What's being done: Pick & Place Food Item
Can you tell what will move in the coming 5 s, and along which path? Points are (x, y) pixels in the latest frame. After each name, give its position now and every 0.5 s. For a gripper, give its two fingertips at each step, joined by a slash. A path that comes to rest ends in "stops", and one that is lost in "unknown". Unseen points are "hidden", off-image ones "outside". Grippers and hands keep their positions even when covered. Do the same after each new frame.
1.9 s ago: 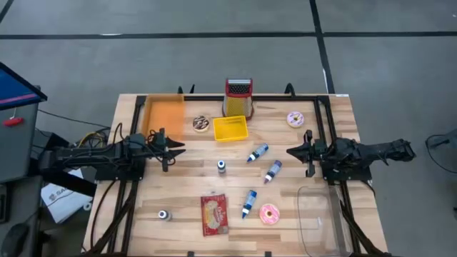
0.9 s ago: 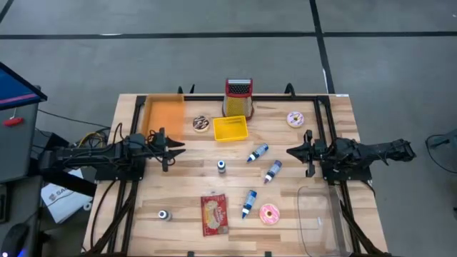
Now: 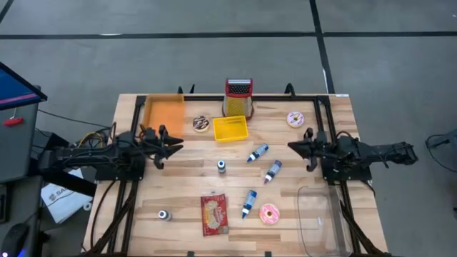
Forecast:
robot's left gripper: (184, 140)/(184, 145) (178, 158)/(174, 163) (167, 164)/(163, 171) (166, 152)/(165, 160) (175, 131)/(176, 138) (164, 131)/(166, 138) stops
robot's right gripper: (288, 146)/(288, 146) (288, 160)/(288, 160) (292, 163)/(292, 162) (279, 134)/(279, 133) (267, 124)/(267, 124) (280, 125)/(280, 124) (282, 124)/(282, 123) (285, 115)/(285, 114) (290, 112)/(296, 106) (289, 115)/(298, 109) (284, 122)/(292, 116)

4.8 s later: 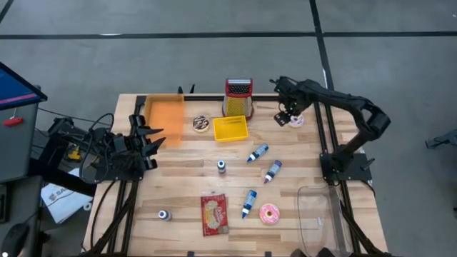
robot's right gripper: (284, 119)/(291, 113) (286, 123)/(293, 118) (287, 122)/(295, 117) (286, 120)/(295, 118) (278, 120)/(288, 123) (280, 102)/(287, 109) (273, 111)/(279, 118) (286, 113)/(294, 117) (286, 115)/(295, 118) stops

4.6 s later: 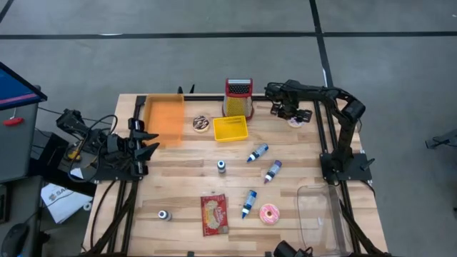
purple frosted donut: (296, 119) (293, 118) (290, 116) hidden hidden (291, 114) stops
clear plastic container: (323, 221) (323, 220) (323, 220) (323, 220) (323, 220) (323, 220) (323, 220) (322, 216) (322, 213) (322, 211) (322, 209)
robot's left gripper: (159, 136)/(159, 143) (159, 136)/(159, 143) (158, 137)/(159, 144) (157, 140)/(158, 148) (157, 140)/(158, 148) (156, 143)/(156, 151) (155, 144)/(156, 152) (163, 151)/(164, 159) (167, 155)/(167, 163) stops
robot's right gripper: (288, 119)/(297, 121) (283, 117)/(292, 119) (280, 113)/(288, 116) (271, 120)/(280, 122) (273, 112)/(282, 113) (282, 113)/(291, 114) (280, 112)/(289, 114) (281, 109)/(290, 110) (282, 113)/(291, 115) (280, 108)/(288, 110) (280, 107)/(289, 109)

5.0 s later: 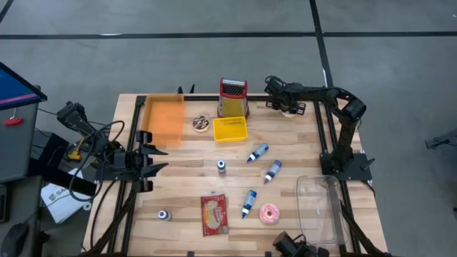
purple frosted donut: (289, 111) (289, 111) (288, 115) (288, 123) (248, 143) (239, 133) (237, 126) (237, 126) (237, 128) stops
robot's right gripper: (280, 107)/(289, 109) (281, 108)/(288, 109) (281, 114)/(285, 115) (279, 126)/(283, 125) (240, 141)/(244, 140) (227, 133)/(231, 131) (230, 124)/(233, 123) (231, 124)/(234, 123) (230, 129)/(234, 128) (229, 129)/(232, 128) (230, 130)/(237, 127)

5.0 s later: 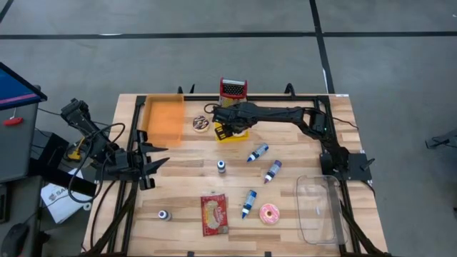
robot's left gripper: (167, 149)/(169, 157) (167, 149)/(169, 157) (164, 131)/(168, 137) (176, 145)/(177, 150) (203, 145)/(205, 149) (201, 121)/(203, 128) (192, 122)/(193, 130) (202, 129)/(201, 137) (203, 127)/(202, 137) stops
robot's right gripper: (230, 130)/(237, 127) (228, 132)/(237, 127) (226, 146)/(235, 139) (246, 178)/(252, 165) (265, 215)/(270, 200) (273, 220)/(279, 204) (270, 209)/(276, 194) (278, 217)/(284, 202) (280, 221)/(286, 205) (282, 225)/(287, 208) (283, 226)/(288, 209)

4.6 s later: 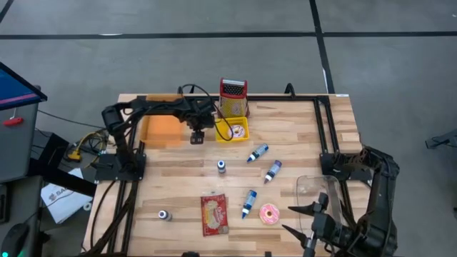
robot's left gripper: (203, 126)/(202, 135) (203, 123)/(203, 133) (201, 122)/(201, 131) (202, 122)/(202, 131) (200, 125)/(201, 134) (200, 124)/(201, 131) (200, 130)/(200, 133) (207, 138)/(207, 141) (218, 130)/(218, 134) (228, 130)/(228, 133) (227, 133)/(226, 136)

